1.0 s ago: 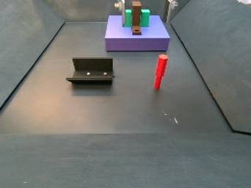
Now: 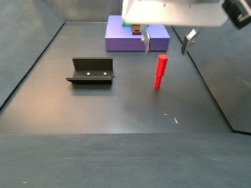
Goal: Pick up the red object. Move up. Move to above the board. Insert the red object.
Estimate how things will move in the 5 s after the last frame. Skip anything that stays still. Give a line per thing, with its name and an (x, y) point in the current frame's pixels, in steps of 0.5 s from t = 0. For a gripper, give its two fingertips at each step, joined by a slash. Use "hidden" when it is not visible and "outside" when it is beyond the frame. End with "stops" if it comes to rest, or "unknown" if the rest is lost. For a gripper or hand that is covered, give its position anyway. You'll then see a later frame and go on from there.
red hexagonal peg: (161, 71) (161, 71) (162, 71) (162, 71) (163, 70) (164, 65) (167, 41) (176, 4) hidden hidden hidden
gripper: (147, 51)/(181, 53) (146, 61)/(178, 63) (154, 66)/(168, 67) (154, 66)/(169, 67) (155, 65)/(169, 66) (154, 64)/(169, 64) (157, 43)/(172, 44) outside outside outside outside

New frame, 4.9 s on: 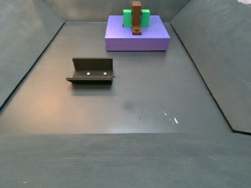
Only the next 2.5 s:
red hexagonal peg: hidden hidden (139, 3) (135, 9) (137, 16) (138, 19)
gripper: outside outside outside (127, 4)/(138, 4) (131, 9)/(142, 10) (131, 16)/(141, 17)

